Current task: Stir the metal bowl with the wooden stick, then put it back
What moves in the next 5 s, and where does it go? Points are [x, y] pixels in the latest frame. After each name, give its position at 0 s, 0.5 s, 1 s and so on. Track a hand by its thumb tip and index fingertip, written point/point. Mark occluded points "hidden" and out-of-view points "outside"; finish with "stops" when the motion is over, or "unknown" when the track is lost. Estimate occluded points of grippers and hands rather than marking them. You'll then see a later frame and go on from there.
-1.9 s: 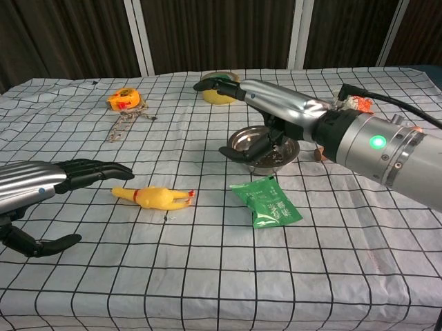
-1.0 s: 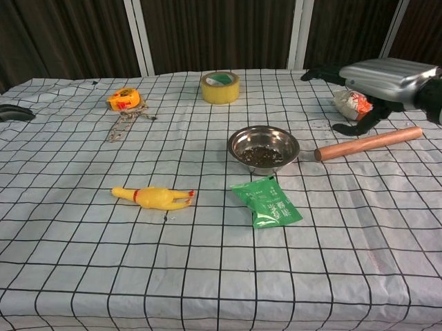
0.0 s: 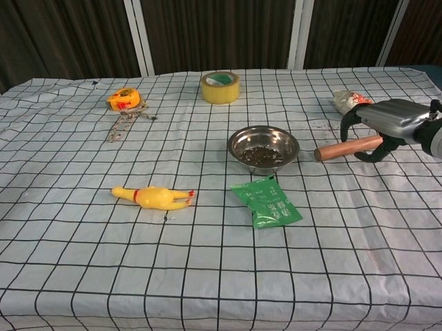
wooden stick: [369, 144] [370, 145] [366, 137] [352, 105] [369, 92] [388, 106] [400, 110] [408, 115] [413, 121] [413, 119] [418, 124]
right robot hand: [355, 154]/[344, 141] [347, 157]/[339, 143] [341, 145]/[337, 131] [335, 83]/[340, 67] [369, 61]/[362, 70] [394, 76]/[381, 84] [409, 85]/[394, 93] [425, 86]/[406, 95] [425, 74]/[406, 70] [422, 68]/[400, 71] [416, 75]/[398, 85]

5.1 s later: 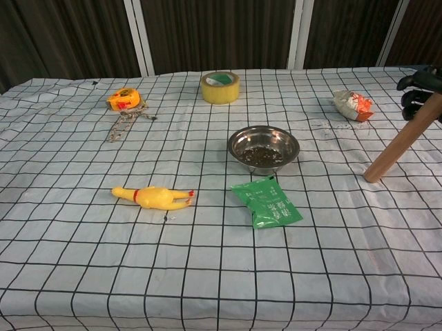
wooden stick: [419, 125] [430, 123] [381, 79] [280, 67] [265, 97] [260, 102] [253, 98] [258, 101] [274, 50] [376, 78] [410, 127]
right robot hand: [415, 77]/[398, 88] [416, 73]/[403, 83] [381, 50]/[359, 44] [264, 45]/[252, 39] [248, 79]/[236, 73] [242, 89]/[230, 81] [234, 80]/[222, 73] [241, 85]/[229, 78] [254, 41]/[242, 32] [347, 87]/[332, 73] [378, 140]/[366, 126]

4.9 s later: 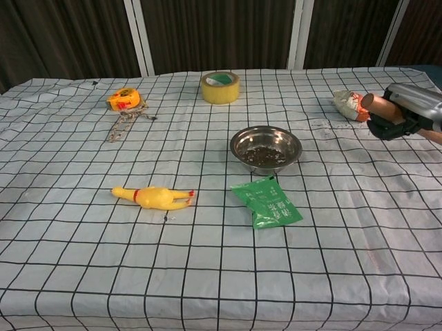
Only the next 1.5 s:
wooden stick: [413, 124] [397, 139] [385, 144] [385, 145]
right robot hand: [382, 137]/[369, 124] [367, 154]/[355, 128] [370, 158]/[344, 115] [373, 143]/[344, 97]

